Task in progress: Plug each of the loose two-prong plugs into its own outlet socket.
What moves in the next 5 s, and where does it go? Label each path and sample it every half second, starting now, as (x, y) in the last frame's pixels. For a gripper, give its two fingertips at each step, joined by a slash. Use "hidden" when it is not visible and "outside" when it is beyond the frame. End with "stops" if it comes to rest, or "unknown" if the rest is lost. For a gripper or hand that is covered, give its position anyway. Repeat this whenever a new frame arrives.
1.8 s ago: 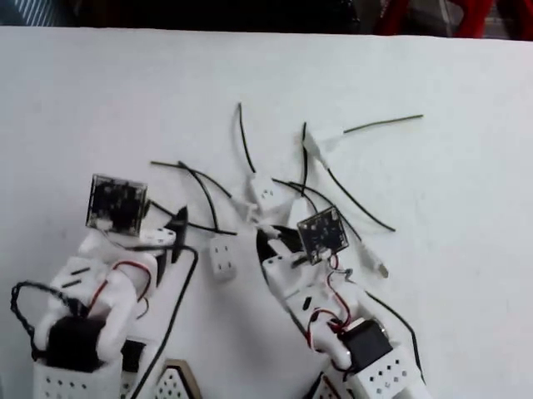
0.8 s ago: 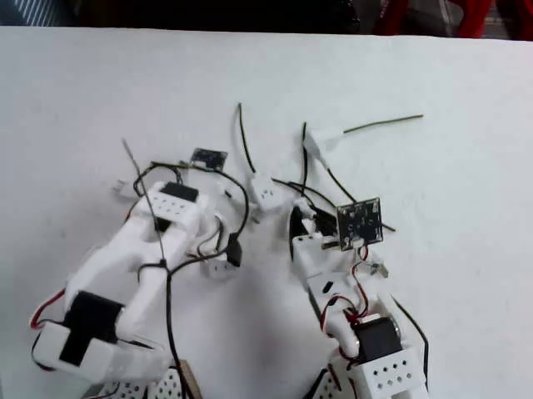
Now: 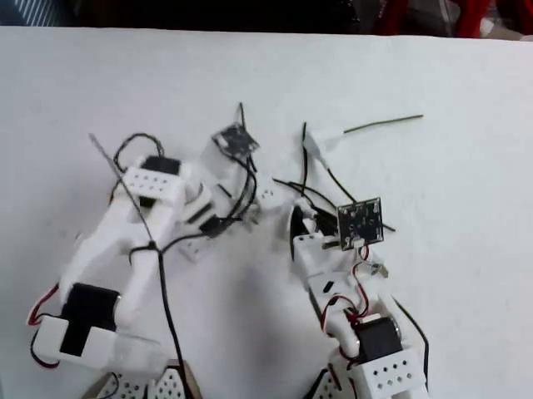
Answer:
white two-prong plug with wire: (305, 209) (289, 219) (234, 232) (192, 234) (185, 232) (186, 234) (188, 236) (193, 229) (226, 203) (301, 148) (325, 151)
white outlet socket with wire: (201, 242) (201, 242) (201, 242) (201, 242) (201, 242) (201, 242) (202, 241) (207, 235) (240, 208) (316, 150) (339, 153)
left gripper: (200, 223)/(219, 237) (133, 179)/(172, 194) (115, 219)/(157, 223) (87, 228)/(129, 224) stops
right gripper: (296, 207)/(307, 204) (278, 219)/(289, 214) (226, 235)/(236, 228) (187, 244)/(196, 234) (182, 241)/(191, 231) (183, 243)/(192, 234) (186, 245)/(195, 235) (190, 237)/(199, 228) (221, 209)/(232, 201) (294, 151)/(306, 145) (317, 153)/(332, 150)

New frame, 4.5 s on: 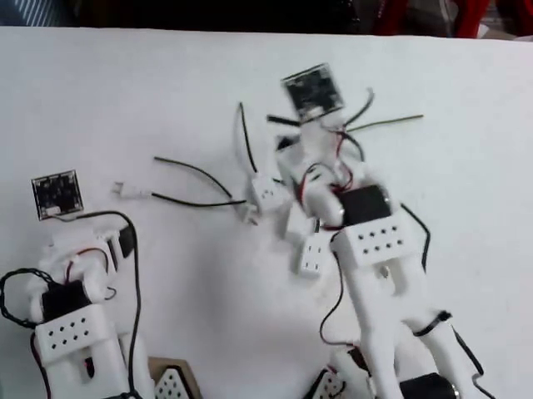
white two-prong plug with wire: (301, 148) (325, 151) (343, 153) stops
white outlet socket with wire: (316, 150) (339, 153) (356, 156) stops
white two-prong plug with wire: (245, 211) (245, 211) (245, 211) (245, 211) (245, 211) (245, 211) (245, 211) (245, 213) (247, 216) (252, 226) (252, 227)
right gripper: (294, 151)/(306, 145) (317, 153)/(332, 150) (329, 156)/(346, 153) (296, 165)/(316, 156) (228, 205)/(247, 191) (228, 214)/(249, 200) (234, 214)/(255, 202) (235, 213)/(256, 201) (238, 218)/(258, 207) (243, 235)/(261, 222) (243, 233)/(261, 221)

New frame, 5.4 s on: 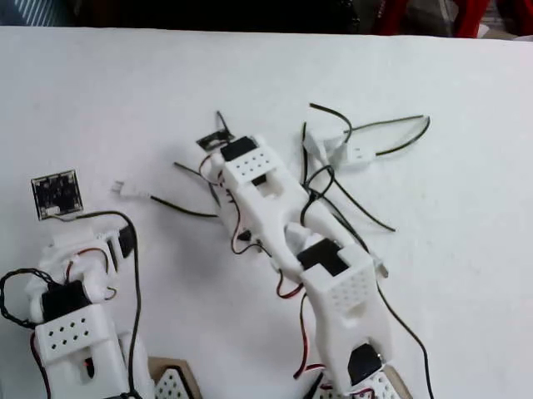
white two-prong plug with wire: (254, 230) (259, 240) (264, 226) (269, 197) (246, 202) (240, 213) (259, 206) (311, 184) (383, 153) (397, 147) (395, 147)
white outlet socket with wire: (313, 254) (313, 254) (313, 254) (313, 254) (313, 254) (313, 254) (313, 254) (313, 254) (313, 254) (310, 254) (300, 252)
left gripper: (87, 229)/(130, 226) (87, 229)/(130, 226) (87, 229)/(130, 226) (87, 229)/(130, 226) (104, 200)/(152, 198) (170, 181)/(218, 190) (195, 180)/(242, 194) (225, 190)/(265, 210) (269, 206)/(301, 234) (289, 219)/(316, 248) (293, 227)/(317, 256)
right gripper: (245, 236)/(262, 224) (252, 244)/(265, 235) (258, 231)/(269, 223) (264, 203)/(275, 195) (240, 207)/(252, 199) (234, 215)/(246, 208) (251, 208)/(264, 202) (303, 183)/(316, 181) (375, 148)/(388, 151) (390, 140)/(402, 145) (388, 141)/(400, 145)

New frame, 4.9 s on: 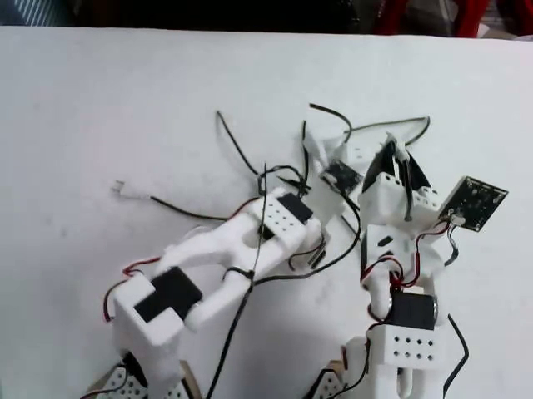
white two-prong plug with wire: (397, 147) (386, 149) (375, 150) (311, 185) (249, 225) (234, 238) (233, 239) (232, 241) (229, 242) (227, 239) (225, 241)
white outlet socket with wire: (306, 254) (276, 248) (246, 242) (232, 242) (231, 243) (232, 243) (233, 242) (233, 242) (231, 241) stops
white outlet socket with wire: (299, 219) (302, 214) (305, 210) stops
white outlet socket with wire: (272, 191) (267, 189) (263, 188) stops
left gripper: (300, 229)/(323, 258) (264, 221)/(291, 249) (228, 214)/(258, 240) (162, 205)/(203, 220) (109, 212)/(156, 213) (96, 219)/(143, 216) stops
right gripper: (390, 140)/(402, 145) (379, 142)/(392, 146) (368, 143)/(381, 147) (303, 181)/(316, 181) (242, 226)/(254, 219) (228, 241)/(239, 232) (229, 243)/(240, 234) (228, 246)/(239, 237) (225, 247)/(236, 238) (223, 244)/(234, 235) (221, 246)/(231, 236)

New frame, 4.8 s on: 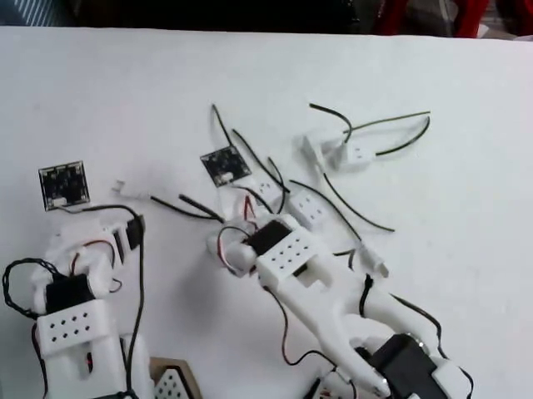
white two-prong plug with wire: (226, 240) (223, 241) (221, 242) (221, 242) (242, 193) (265, 126) (261, 124) (258, 129) stops
white outlet socket with wire: (229, 241) (228, 241) (228, 242) (227, 242) (250, 192) (277, 126) (268, 124) (267, 130) stops
right gripper: (222, 245)/(232, 236) (219, 246)/(230, 237) (217, 247)/(228, 238) (217, 247)/(227, 238) (236, 198)/(247, 189) (259, 131)/(272, 124) (255, 128)/(269, 123) (276, 131)/(297, 125) (315, 165)/(338, 162) (357, 208)/(380, 209) (346, 234)/(368, 233)

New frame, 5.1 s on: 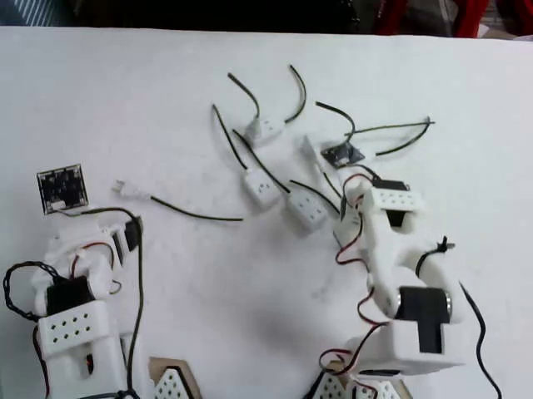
white two-prong plug with wire: (371, 259) (366, 261) (316, 249) (318, 258) (320, 264) (321, 265) (321, 265) (320, 265) (319, 267) (300, 259) (266, 244)
left gripper: (94, 219)/(140, 217) (94, 219)/(140, 217) (94, 219)/(140, 217) (94, 219)/(140, 217) (94, 219)/(140, 217) (94, 219)/(140, 217) (94, 219)/(140, 217) (94, 219)/(140, 217) (94, 219)/(140, 217) (104, 213)/(151, 212) (119, 203)/(168, 204)
right gripper: (345, 236)/(367, 234) (354, 246)/(368, 244) (309, 246)/(322, 241) (307, 252)/(321, 247) (308, 258)/(326, 252) (310, 260)/(329, 254) (311, 262)/(330, 256) (311, 263)/(327, 257) (312, 266)/(325, 260) (292, 259)/(305, 253) (259, 245)/(272, 238)

